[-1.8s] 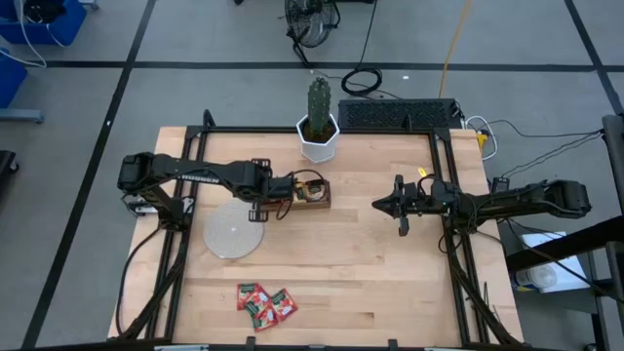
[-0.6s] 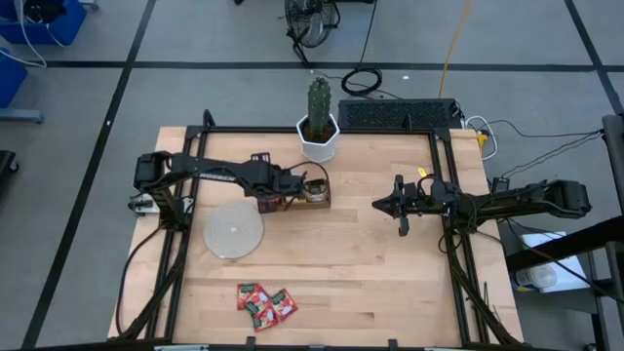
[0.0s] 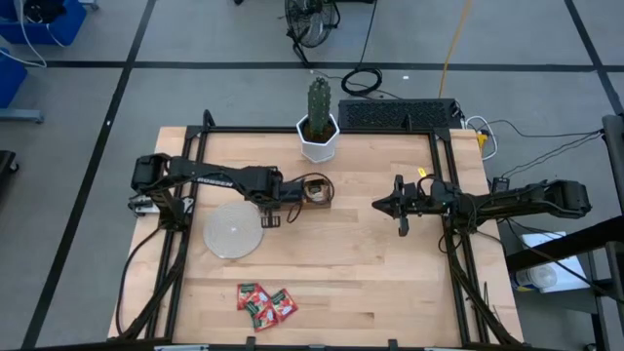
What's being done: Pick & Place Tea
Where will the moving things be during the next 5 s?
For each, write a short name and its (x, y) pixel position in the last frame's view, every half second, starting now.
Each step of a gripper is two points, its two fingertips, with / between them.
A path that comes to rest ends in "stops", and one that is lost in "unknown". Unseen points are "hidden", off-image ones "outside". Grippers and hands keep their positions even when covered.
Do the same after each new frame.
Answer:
robot's left gripper: (273, 198)/(273, 199) (270, 202)/(270, 202) (269, 204)/(269, 204) (269, 195)/(269, 195) (270, 186)/(270, 187) (270, 185)/(271, 186) (274, 238)/(276, 242) (276, 277)/(280, 290) (274, 287)/(280, 299) (275, 297)/(280, 308) (272, 300)/(277, 312)

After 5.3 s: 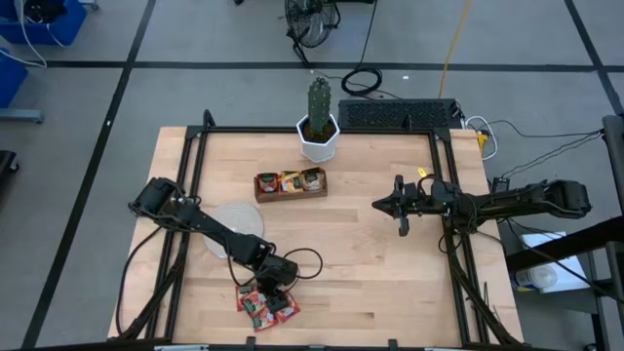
red tea packet: (285, 306) (286, 306) (281, 290) (276, 257) (270, 200) (263, 183) (265, 183) (268, 184) stops
robot's left gripper: (276, 300)/(281, 312) (274, 298)/(277, 305) (281, 296)/(281, 296) (281, 244)/(281, 244) (264, 182)/(264, 182) (264, 172)/(264, 172) (259, 180)/(259, 180) (259, 181)/(259, 181) (252, 179)/(252, 179) stops

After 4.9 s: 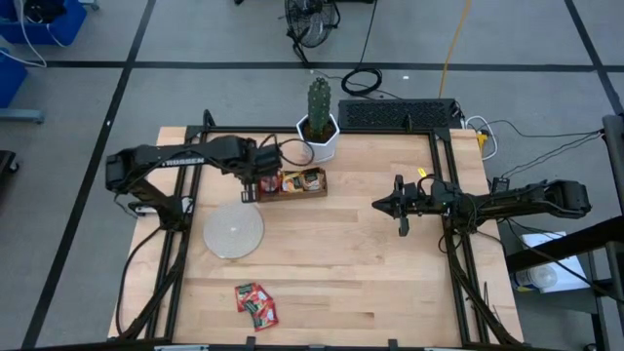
robot's left gripper: (254, 175)/(254, 175) (264, 178)/(264, 178) (264, 177)/(264, 177) (257, 183)/(257, 183) (248, 179)/(248, 179) (247, 180)/(247, 180) (246, 174)/(247, 180) (264, 169)/(266, 176) (269, 189)/(269, 189) (270, 190)/(270, 190) (268, 195)/(268, 195)

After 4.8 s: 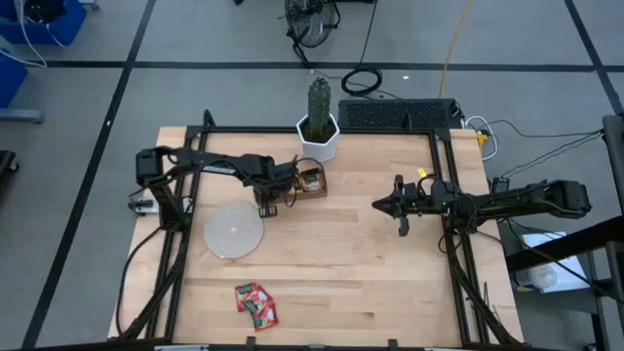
red tea packet: (256, 300) (256, 300) (256, 300) (256, 300) (256, 300) (257, 300) (259, 299) (263, 295) (264, 293) (260, 292) (257, 233)
red tea packet: (248, 297) (248, 297) (248, 297) (248, 297) (248, 297) (248, 297) (248, 297) (249, 294) (248, 294) (245, 295) (245, 238)
robot's left gripper: (270, 197)/(270, 197) (268, 186)/(268, 186) (260, 191)/(260, 191) (266, 282)/(269, 289) (262, 322)/(268, 338) (237, 303)/(238, 320) (241, 295)/(243, 310) (255, 290)/(255, 305) (258, 297)/(258, 304) (254, 298)/(254, 298) (256, 244)/(256, 244)

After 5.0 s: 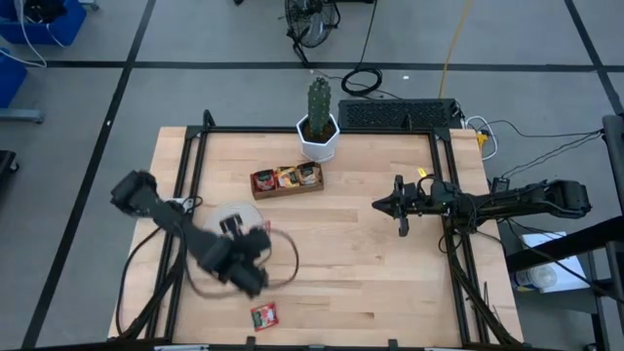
red tea packet: (257, 233) (278, 232) (285, 235) (284, 233) (285, 233) (285, 233) (284, 233) (284, 230) (282, 222) stops
red tea packet: (245, 238) (265, 235) (273, 237) (273, 236) (274, 236) (274, 236) (275, 236) (274, 233) (274, 226) stops
robot's left gripper: (256, 244)/(256, 244) (281, 232)/(281, 232) (285, 244)/(285, 244) (285, 241)/(287, 247) (290, 233)/(292, 246) (293, 235)/(292, 247) (291, 233)/(291, 245) (283, 228)/(283, 240) (284, 225)/(285, 232) (285, 230)/(285, 230) (274, 242)/(274, 244)

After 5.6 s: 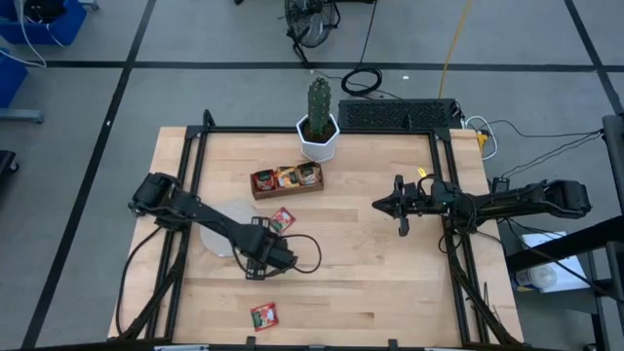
round white plate: (230, 228) (235, 223) (239, 218) stops
red tea packet: (267, 227) (268, 226) (268, 225) (269, 221) (275, 217) (277, 216) (277, 215) (274, 212) (270, 207) (268, 201) (268, 198)
robot's left gripper: (259, 240)/(257, 257) (256, 235)/(254, 250) (255, 239)/(255, 241) (254, 213)/(253, 214) (270, 167)/(270, 167) (269, 167)/(268, 167) (267, 173)/(266, 175) (273, 170)/(267, 176) (264, 169)/(257, 176) (262, 180)/(264, 190) (284, 201)/(284, 201)

